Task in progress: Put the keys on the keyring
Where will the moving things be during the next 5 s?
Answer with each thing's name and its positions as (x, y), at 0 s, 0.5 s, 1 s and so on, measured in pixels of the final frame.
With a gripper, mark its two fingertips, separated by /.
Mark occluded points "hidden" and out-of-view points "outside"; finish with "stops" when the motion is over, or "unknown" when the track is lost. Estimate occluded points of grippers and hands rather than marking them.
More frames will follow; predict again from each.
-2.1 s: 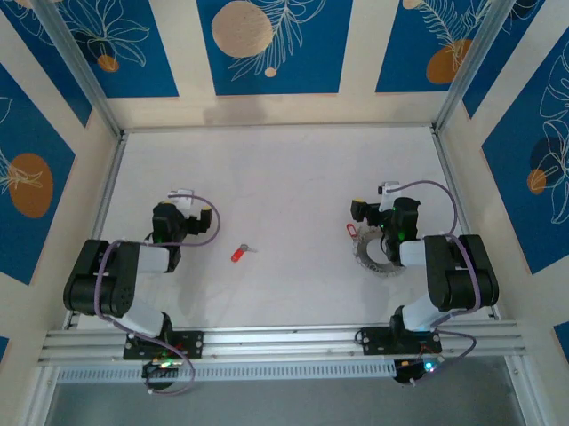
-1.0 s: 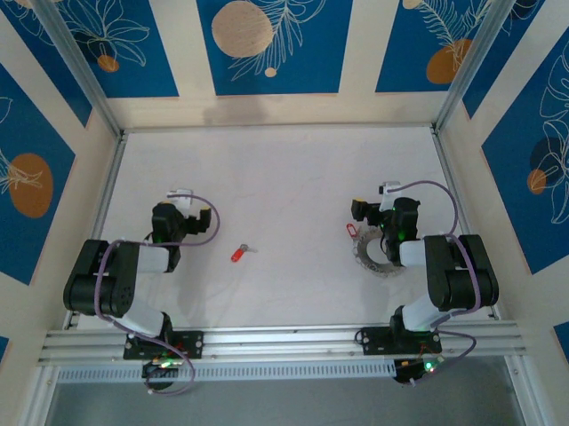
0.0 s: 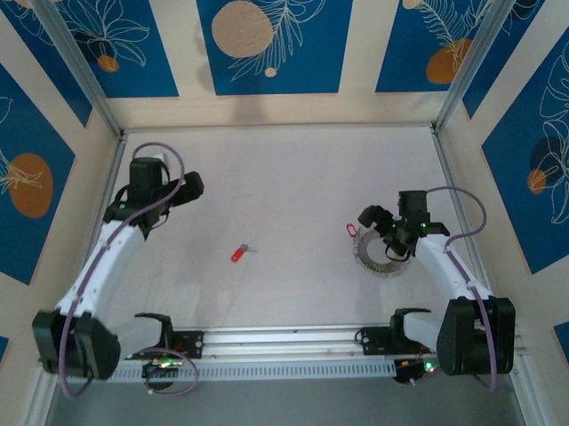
large metal keyring with red tag: (380, 250) (380, 251) (352, 251) (316, 245) (300, 243) stops
robot's left gripper: (165, 193)/(195, 182) (189, 209)/(217, 199) (192, 211)/(219, 200) (193, 212)/(220, 201) (199, 215)/(226, 205) (210, 218)/(238, 211) stops
robot's right gripper: (364, 219)/(388, 238) (346, 240)/(371, 256) (309, 240)/(336, 250) (277, 235)/(305, 243) (298, 234)/(318, 237) (320, 252)/(332, 254) (308, 264)/(317, 265) (307, 252)/(315, 253) (318, 253)/(325, 254) stops

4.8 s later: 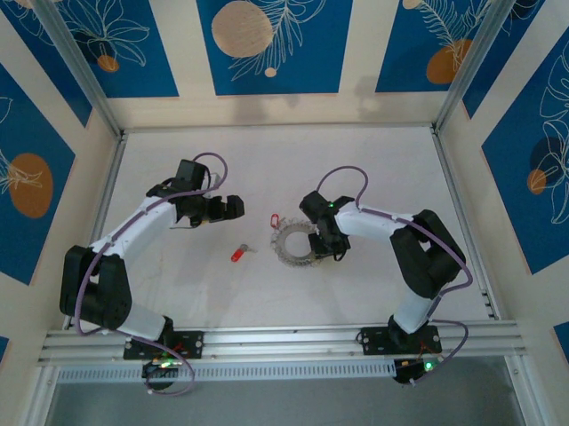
large metal keyring with red tag: (298, 243) (299, 243) (299, 243) (299, 244) (299, 243) (299, 243) (299, 243) (299, 243) (299, 244) (299, 243) (317, 223)
robot's left gripper: (213, 218)/(241, 212) (213, 218)/(241, 212) (213, 217)/(241, 212) (213, 217)/(241, 212) (214, 216)/(242, 211) (213, 216)/(241, 211) (213, 216)/(241, 211) (213, 217)/(241, 212) (212, 216)/(240, 211) (213, 213)/(240, 210) (235, 190)/(255, 200)
robot's right gripper: (322, 254)/(330, 252) (316, 252)/(323, 250) (319, 256)/(326, 254) (323, 256)/(332, 252) (322, 255)/(331, 251) (325, 247)/(337, 250) (322, 245)/(328, 250) (323, 245)/(329, 251) (324, 248)/(325, 250) (324, 242)/(325, 243) (322, 207)/(323, 207)

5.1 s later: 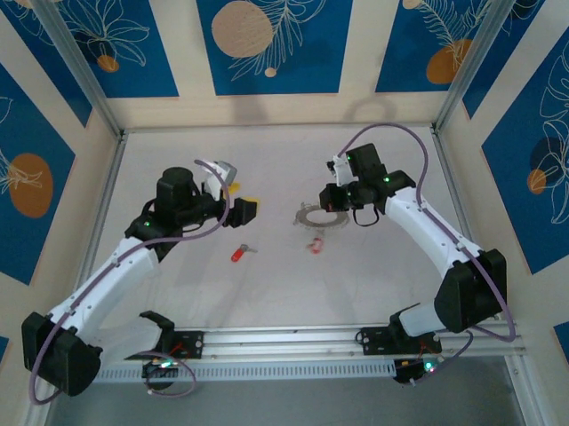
large metal keyring with red tag: (321, 218) (289, 243) (282, 251) (282, 257) (282, 259) (280, 255) (282, 251) (288, 258) (283, 259) (286, 258) (281, 255)
robot's left gripper: (240, 187)/(259, 201) (248, 195)/(258, 211) (267, 222)/(271, 239) (274, 233)/(276, 245) (276, 240)/(276, 243) (277, 239)/(277, 239) (281, 241)/(281, 241) (283, 243)/(283, 243) stops
robot's right gripper: (321, 202)/(321, 202) (300, 223)/(300, 223) (289, 239)/(289, 238) (279, 243)/(279, 242) (276, 240)/(276, 239) (283, 247)/(283, 238) (287, 250)/(288, 242) (295, 243)/(296, 236) (293, 243)/(294, 236) (288, 246)/(289, 240) (286, 245)/(287, 239)

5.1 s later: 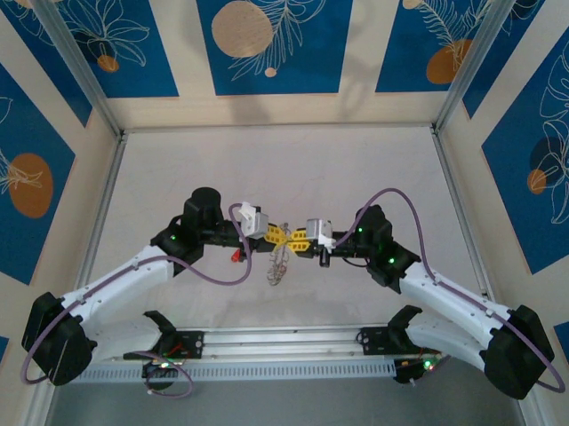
large metal keyring with red tag: (280, 255) (288, 261) (283, 259) (280, 261) (280, 259) (276, 259) (284, 260) stops
robot's left gripper: (287, 240)/(287, 240) (278, 236)/(278, 248) (279, 239)/(279, 251) (280, 241)/(280, 251) (282, 243)/(281, 248) (281, 246)/(281, 246) (281, 247)/(281, 247) (280, 249)/(280, 249) (273, 250)/(273, 260) (280, 246)/(280, 253) (281, 250)/(281, 250)
robot's right gripper: (286, 244)/(287, 240) (289, 249)/(289, 248) (288, 248)/(288, 248) (284, 248)/(284, 248) (284, 247)/(284, 246) (282, 248)/(282, 245) (284, 249)/(284, 243) (283, 250)/(283, 248) stops

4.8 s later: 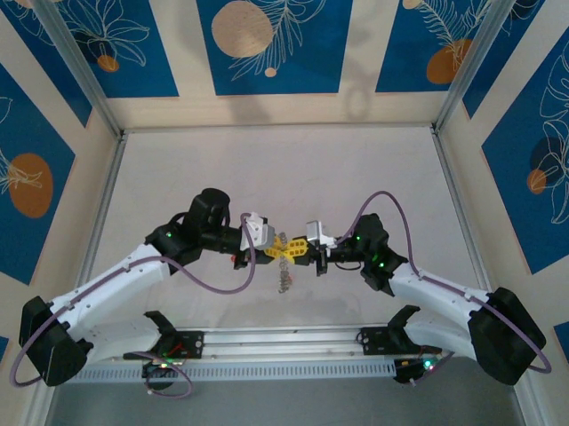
robot's left gripper: (282, 248)/(282, 253) (276, 245)/(276, 245) (275, 246)/(275, 246) (276, 246)/(276, 246) (267, 240)/(268, 252) (279, 241)/(279, 248) (279, 244)/(279, 244) (276, 250)/(276, 250) (268, 245)/(268, 256) (279, 250)/(279, 256) (278, 251)/(278, 251)

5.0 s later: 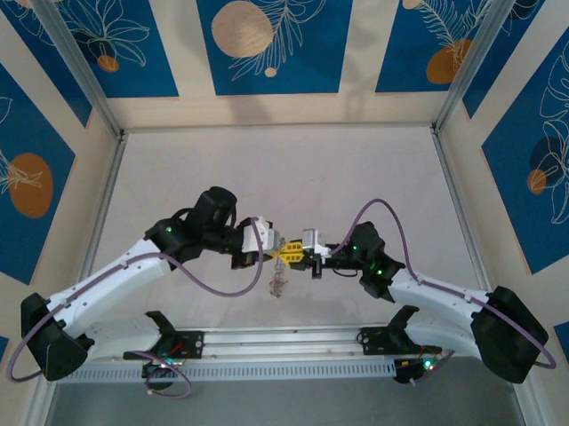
large metal keyring with red tag: (279, 267) (278, 266) (280, 266) (276, 263) (276, 265) (276, 267) (276, 269) (276, 267) (274, 277) stops
robot's left gripper: (278, 251)/(278, 251) (276, 251)/(276, 251) (276, 251)/(276, 251) (277, 248)/(277, 248) (269, 250)/(268, 257) (270, 252)/(269, 260) (272, 258)/(272, 258) (273, 255)/(273, 255) (273, 264)/(273, 264) (272, 263)/(272, 263) (273, 269)/(273, 269)
robot's right gripper: (280, 255)/(280, 251) (277, 254)/(278, 248) (277, 255)/(279, 248) (278, 255)/(279, 249) (278, 253)/(278, 252) (277, 259)/(277, 258) (275, 258)/(275, 257) (279, 260)/(280, 248) (280, 267)/(280, 255) (279, 271)/(279, 262) (281, 275)/(281, 266)

